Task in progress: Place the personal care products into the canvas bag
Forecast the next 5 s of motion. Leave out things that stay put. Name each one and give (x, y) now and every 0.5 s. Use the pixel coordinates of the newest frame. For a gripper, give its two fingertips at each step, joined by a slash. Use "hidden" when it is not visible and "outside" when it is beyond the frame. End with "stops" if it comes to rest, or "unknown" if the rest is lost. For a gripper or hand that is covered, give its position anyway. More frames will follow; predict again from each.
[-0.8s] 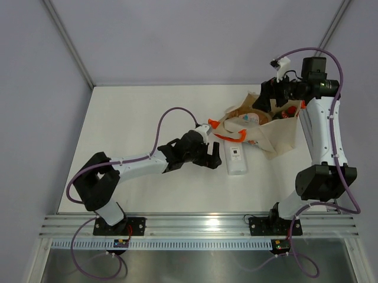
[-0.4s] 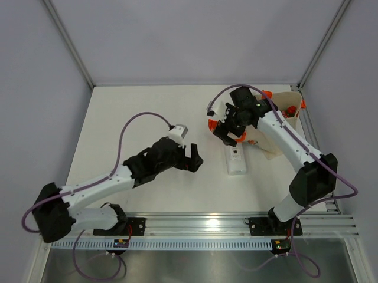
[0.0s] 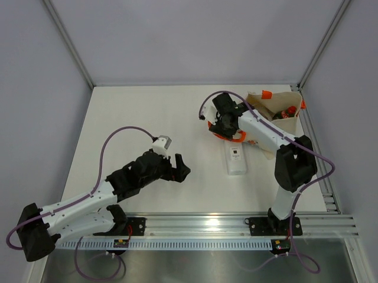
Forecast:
white bottle with black cap: (235, 156) (235, 156) (235, 156) (233, 159) (233, 159) (233, 159) (234, 158) (236, 158) (237, 158) (233, 161) (221, 154)
canvas bag with orange handles: (265, 124) (269, 118) (266, 120) (258, 123) stops
robot's left gripper: (172, 165)/(190, 169) (178, 165)/(195, 170) (193, 160)/(210, 165) (194, 159)/(211, 164) (177, 162)/(194, 167) (173, 168)/(190, 171) (173, 169)/(190, 173) (173, 170)/(190, 174) (173, 169)/(190, 173) (172, 167)/(189, 172) (169, 164)/(187, 169)
robot's right gripper: (228, 137)/(232, 128) (245, 105)/(245, 105) (247, 109)/(248, 109) (242, 108)/(257, 94) (228, 168)/(239, 153) (225, 167)/(241, 156) (227, 167)/(242, 156) (230, 168)/(245, 156) (232, 169)/(247, 157) (233, 171)/(243, 159) (230, 171)/(234, 155)

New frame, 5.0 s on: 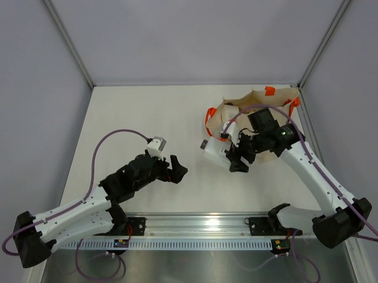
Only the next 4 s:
white bottle with black cap: (220, 154) (248, 92) (258, 97) (260, 104) (258, 107) (255, 109) (260, 107) (259, 112) (259, 112)
robot's left gripper: (169, 164)/(187, 169) (169, 163)/(186, 169) (168, 163)/(186, 169) (169, 163)/(186, 170) (168, 164)/(186, 170) (167, 164)/(184, 170) (167, 162)/(185, 169) (165, 152)/(184, 160) (158, 154)/(176, 162)
robot's right gripper: (231, 168)/(235, 152) (247, 99)/(259, 88) (260, 117)/(274, 108) (263, 119)/(277, 110) (263, 122)/(275, 110) (263, 124)/(270, 109) (268, 119)/(278, 104) (269, 105)/(290, 94) (276, 127)/(301, 126)

